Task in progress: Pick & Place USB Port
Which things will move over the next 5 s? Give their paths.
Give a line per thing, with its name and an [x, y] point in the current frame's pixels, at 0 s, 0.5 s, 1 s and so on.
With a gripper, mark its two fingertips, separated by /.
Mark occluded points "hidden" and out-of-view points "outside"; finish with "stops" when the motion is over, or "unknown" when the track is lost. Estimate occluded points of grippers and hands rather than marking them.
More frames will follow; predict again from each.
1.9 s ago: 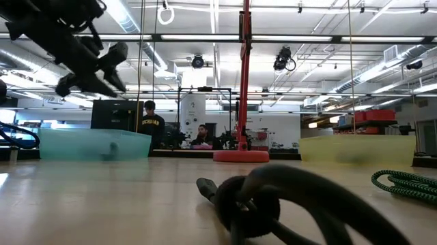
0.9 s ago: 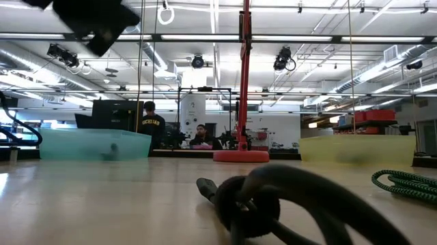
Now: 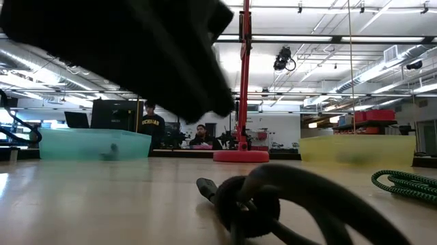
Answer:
black bundled cable with strap: [297, 210] [300, 213] [303, 217] [321, 213] [338, 208] [222, 99] [142, 91] [124, 92] [118, 106] [113, 120] [109, 135]
robot's left gripper: [219, 113]/[189, 117] [250, 131]/[223, 142] [238, 196]/[205, 223] [266, 180]/[243, 203] [297, 235]/outside [223, 100]/[223, 100] [147, 89]/[147, 89] [127, 89]/[127, 89] [109, 106]/[109, 106] [113, 121]/[114, 121] [114, 123]/[115, 123]

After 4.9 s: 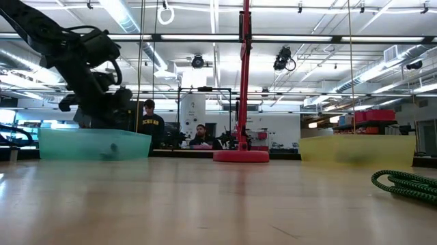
black bundled cable with strap: [109, 132] [108, 147] [107, 153] stops
robot's left gripper: [113, 123]/[114, 123] [112, 123]/[120, 123] [161, 77]/[162, 62] [142, 30]/[137, 8] [124, 9]/outside [131, 11]/outside [130, 10]/outside [130, 11]/outside [136, 9]/outside outside outside

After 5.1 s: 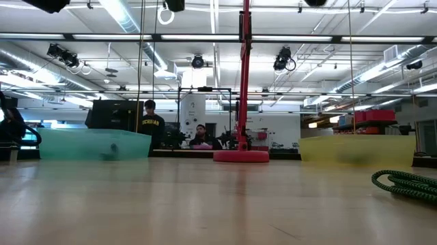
small black USB cable: hidden hidden hidden hidden hidden hidden hidden [143, 60] [117, 65] [111, 83] [104, 101]
robot's left gripper: outside outside outside outside outside outside outside [144, 51]/[144, 51] [119, 56]/[119, 56] [103, 91]/[103, 91] [88, 109]/[88, 109]

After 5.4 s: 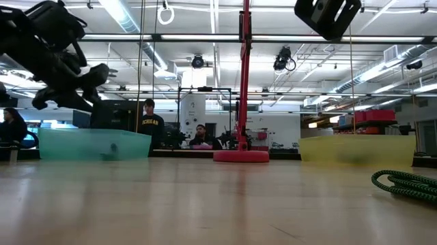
small black USB cable: [99, 116] [92, 152] stops
green braided cord: [412, 186] [412, 186] [412, 186] [412, 186] [412, 186] [412, 186] [412, 186] [399, 189] [362, 129] [350, 113] [337, 96]
robot's left gripper: [94, 111]/[103, 108] [103, 101]/[116, 94] [127, 81]/[128, 61] [123, 60]/[118, 33] [148, 45]/[144, 14] [159, 16]/outside [156, 14]/outside [156, 16]/outside [155, 18]/outside [155, 19]/outside [162, 18]/outside
robot's right gripper: outside outside outside [314, 8]/[310, 37] outside outside outside outside [371, 138]/[371, 138] [330, 64]/[330, 64] [332, 80]/[332, 80]

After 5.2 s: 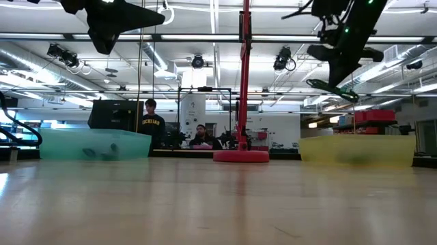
green braided cord: [333, 90] [336, 114] [335, 123] [348, 150] [352, 157] stops
robot's left gripper: [164, 19]/outside [168, 24]/outside [168, 24]/outside [168, 25]/outside [169, 27]/[170, 6] [172, 30]/[176, 19] [193, 42]/[199, 28] [194, 42]/[199, 28] [174, 7]/outside [134, 50]/[131, 34] [126, 61]/[126, 49]
robot's right gripper: [332, 86]/[332, 86] [330, 114]/[330, 114] [333, 120]/[334, 120] [332, 121]/[338, 120] [264, 74]/[268, 83] [256, 7]/[255, 17] outside/[246, 7] outside/[246, 7] outside/[258, 1] [313, 40]/[308, 48] [338, 58]/[333, 65]

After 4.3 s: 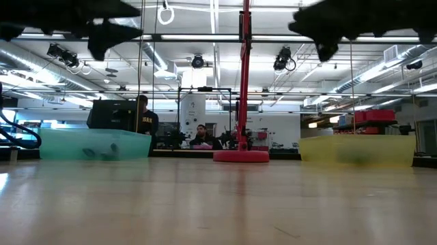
robot's left gripper: [146, 29]/[144, 11] [128, 70]/[127, 59] [119, 44]/[118, 28] [111, 30]/[108, 11] [111, 33]/[110, 16] [110, 37]/[111, 21] [111, 40]/[112, 24] [119, 60]/[111, 49] [119, 70]/[111, 57] stops
robot's right gripper: [292, 14]/[288, 24] [336, 53]/[330, 60] [339, 44]/[336, 51] [354, 9]/[348, 18] [358, 23]/[350, 31] [361, 60]/[352, 65] stops

